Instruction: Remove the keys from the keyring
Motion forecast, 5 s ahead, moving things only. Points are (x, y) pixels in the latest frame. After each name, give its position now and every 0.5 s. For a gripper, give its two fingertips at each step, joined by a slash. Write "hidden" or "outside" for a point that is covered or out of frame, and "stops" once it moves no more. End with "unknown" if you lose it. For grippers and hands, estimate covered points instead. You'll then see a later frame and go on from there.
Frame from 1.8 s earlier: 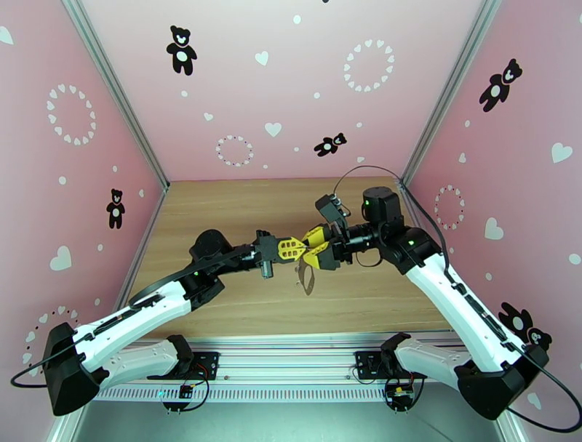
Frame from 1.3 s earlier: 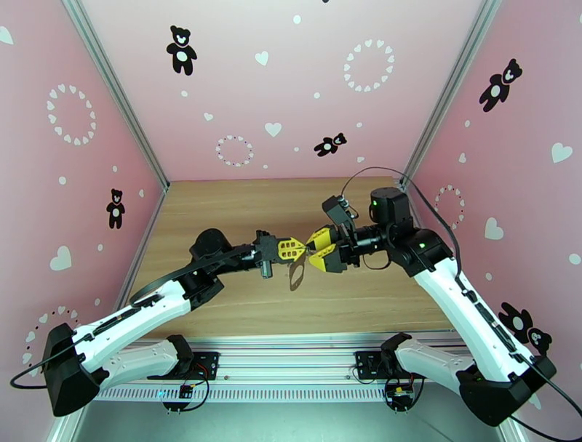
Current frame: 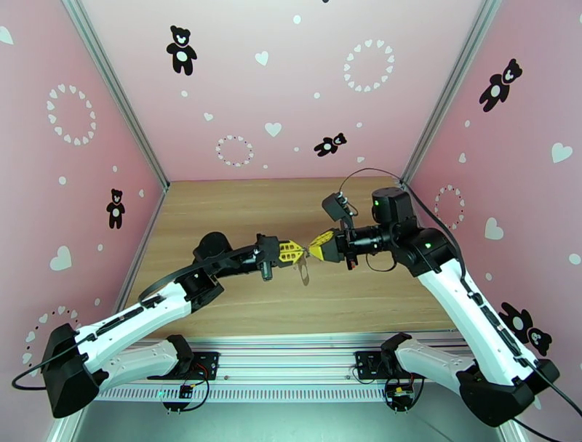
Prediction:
metal keyring plate with rings and keys: (303, 267) (308, 270) (313, 271) (314, 266) (315, 267) (315, 266) (314, 261) (312, 255) (311, 253) stops
left gripper: (306, 250)/(304, 253) (307, 250)/(307, 260) (309, 248)/(311, 266) (312, 244)/(314, 263) (314, 244)/(316, 258) (315, 244)/(318, 257) (315, 246)/(318, 254) (315, 248)/(317, 251) stops
right gripper: (308, 248)/(308, 251) (310, 250)/(311, 253) (312, 251)/(313, 254) (311, 248)/(312, 251) (312, 246)/(313, 249) (313, 245)/(314, 248) (314, 244)/(315, 247) (315, 243)/(316, 246) (318, 243)/(319, 246) (321, 243)/(322, 246) (325, 240)/(322, 249)

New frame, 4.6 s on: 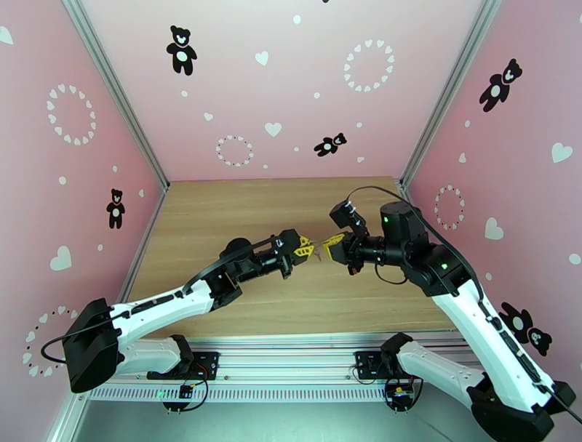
metal keyring plate with rings and keys: (311, 249) (308, 252) (306, 255) (306, 254) (303, 251) (301, 247) stops
right gripper: (322, 243)/(323, 246) (326, 239)/(322, 250) (316, 237)/(316, 264) (306, 239)/(308, 267) (309, 250)/(310, 274) (315, 259)/(319, 281) (313, 252)/(316, 268) (311, 244)/(314, 254) (310, 238)/(312, 244) (311, 241)/(313, 246) (313, 243)/(314, 248)

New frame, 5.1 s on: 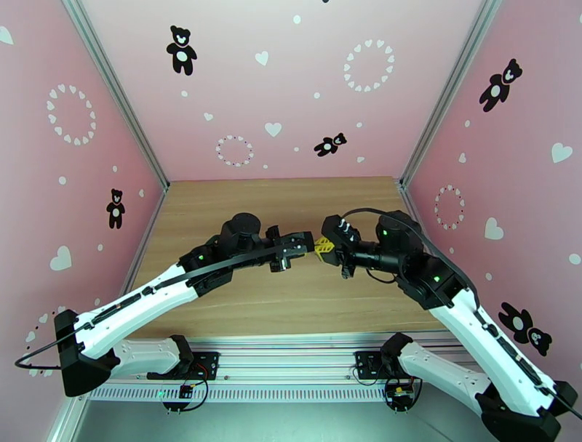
metal keyring plate with rings and keys: (299, 245) (301, 245) (304, 245) (306, 246) (308, 259) (310, 269) (312, 268) (316, 269) (314, 264) (312, 261) (310, 260)
left gripper: (311, 242)/(310, 245) (311, 243)/(310, 246) (310, 245)/(309, 248) (310, 244)/(309, 246) (294, 235)/(299, 250) (295, 238)/(298, 259) (303, 248)/(303, 269) (306, 251)/(306, 269) (307, 252)/(307, 264) (307, 255)/(307, 261) (307, 256)/(306, 258)
right gripper: (314, 244)/(315, 248) (312, 245)/(313, 249) (311, 247)/(312, 250) (308, 245)/(309, 247) (306, 250)/(308, 253) (306, 254)/(308, 257) stops

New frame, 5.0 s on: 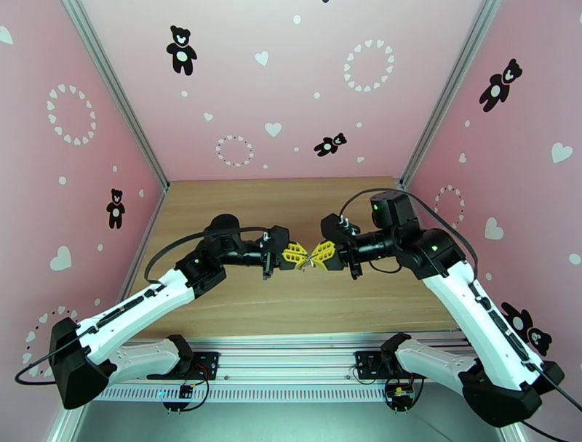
metal keyring plate with rings and keys: (310, 260) (314, 263) (321, 261) (318, 268) (316, 275) (313, 280) (312, 278) (311, 277) (310, 275) (308, 271) (314, 276)
left gripper: (307, 256)/(306, 258) (309, 250)/(308, 253) (310, 240)/(309, 244) (309, 243)/(308, 252) (308, 246)/(307, 261) (307, 249)/(306, 268) (307, 250)/(307, 266) (307, 252)/(306, 263) (306, 253)/(305, 259) (307, 246)/(305, 254) (300, 238)/(301, 256)
right gripper: (310, 256)/(311, 259) (313, 252)/(315, 255) (315, 242)/(316, 245) (311, 246)/(313, 249) (308, 250)/(310, 253) (306, 254)/(307, 257) (306, 255)/(307, 257) (306, 255)/(307, 258) (306, 255)/(307, 258) (306, 251)/(308, 254) (311, 252)/(313, 255)

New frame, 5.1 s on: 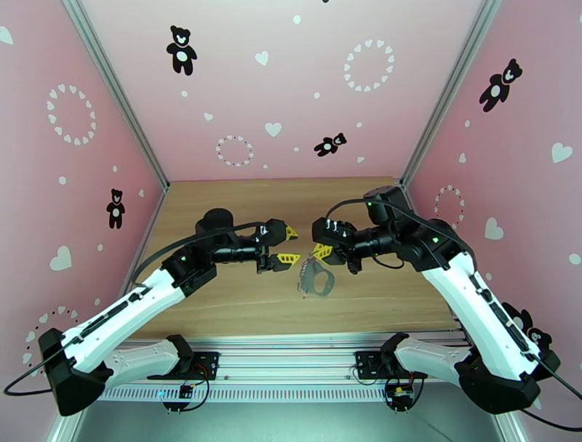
metal keyring plate with rings and keys: (316, 277) (313, 266) (313, 274) (312, 270) (311, 272) (310, 274) (308, 280) (306, 285) (307, 285) (310, 277) (312, 264)
left gripper: (298, 236)/(300, 256) (306, 250)/(304, 271) (311, 251)/(310, 268) (312, 250)/(311, 264) (311, 248)/(310, 260) (311, 246)/(309, 256) (305, 246)/(305, 261) (299, 247)/(301, 267) (307, 252)/(306, 273) (312, 254)/(308, 273) (311, 255)/(308, 267)

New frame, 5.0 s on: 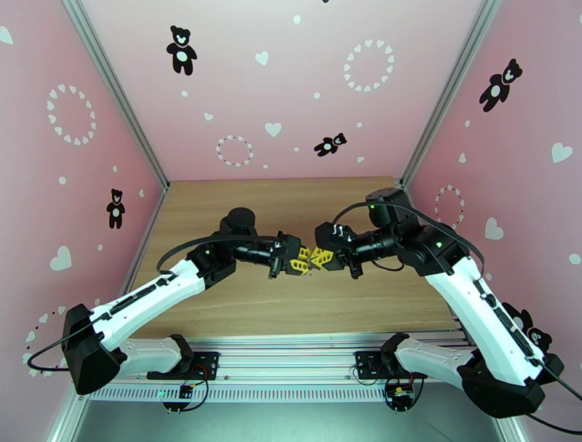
metal keyring plate with rings and keys: (312, 264) (310, 263) (307, 265) (308, 271) (310, 278) (313, 286) (304, 283) (311, 276) (309, 281) (314, 280) (316, 275)

